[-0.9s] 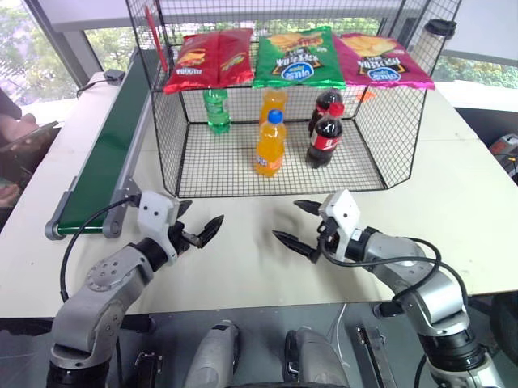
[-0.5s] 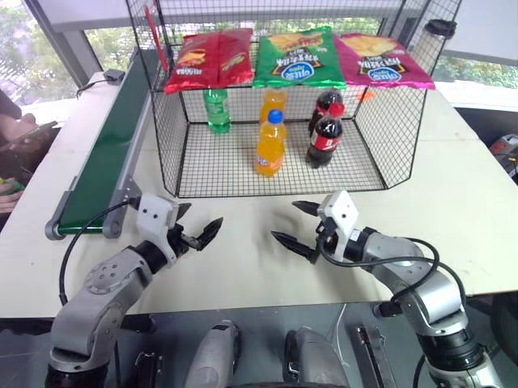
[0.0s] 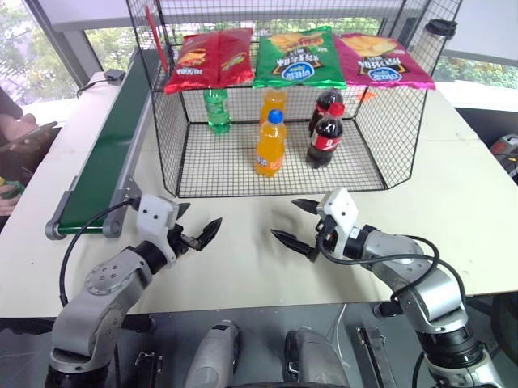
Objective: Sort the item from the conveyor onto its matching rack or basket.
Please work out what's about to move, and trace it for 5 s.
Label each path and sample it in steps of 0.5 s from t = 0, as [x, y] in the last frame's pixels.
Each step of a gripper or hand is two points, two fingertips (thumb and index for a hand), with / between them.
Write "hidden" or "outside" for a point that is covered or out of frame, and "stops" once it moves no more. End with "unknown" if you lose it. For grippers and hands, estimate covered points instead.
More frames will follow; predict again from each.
green soda bottle with yellow cap: [8, 190] [6, 187] [90, 78] [121, 63] [113, 88] [99, 116] [86, 144] [79, 162] [109, 151] [184, 152] [225, 146]
left gripper: [191, 203]/[223, 217] [191, 202]/[223, 217] [191, 201]/[223, 215] [188, 199]/[221, 212] [154, 191]/[190, 199] [113, 181]/[153, 184] [71, 172]/[115, 170] [71, 171]/[111, 167] [106, 154]/[143, 156] [180, 158]/[212, 164] [215, 154]/[244, 155]
right gripper: [291, 200]/[270, 230] [291, 192]/[270, 222] [291, 191]/[270, 221] [289, 193]/[268, 225] [284, 193]/[265, 227] [280, 193]/[262, 230] [275, 193]/[258, 232] [277, 191]/[259, 230] [279, 191]/[260, 230] [282, 190]/[263, 226] [293, 184]/[270, 216]
human hand on the left: [14, 186]/[22, 195] [4, 183]/[18, 195] [89, 62]/[105, 80] [117, 43]/[135, 63] outside outside outside outside outside outside outside
human hand on the right: [32, 116]/[45, 134] [33, 115]/[45, 134] outside outside outside outside [29, 117]/[39, 139] [31, 117]/[39, 140] [30, 117]/[38, 140] [28, 118]/[36, 142] [27, 117]/[35, 143]

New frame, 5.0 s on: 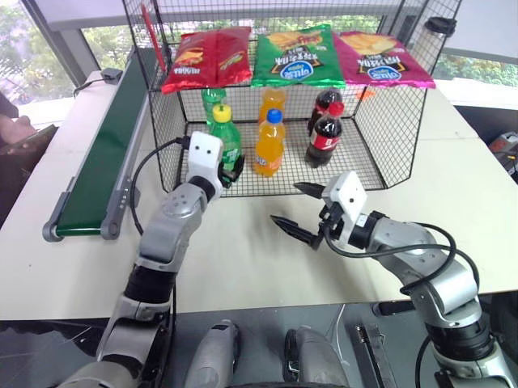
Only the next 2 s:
green soda bottle with yellow cap: [225, 146] [226, 151] [218, 154] stops
left gripper: [215, 154]/[244, 155] [215, 157]/[241, 158] [198, 155]/[241, 156] [192, 171]/[231, 175] [193, 193]/[232, 200]

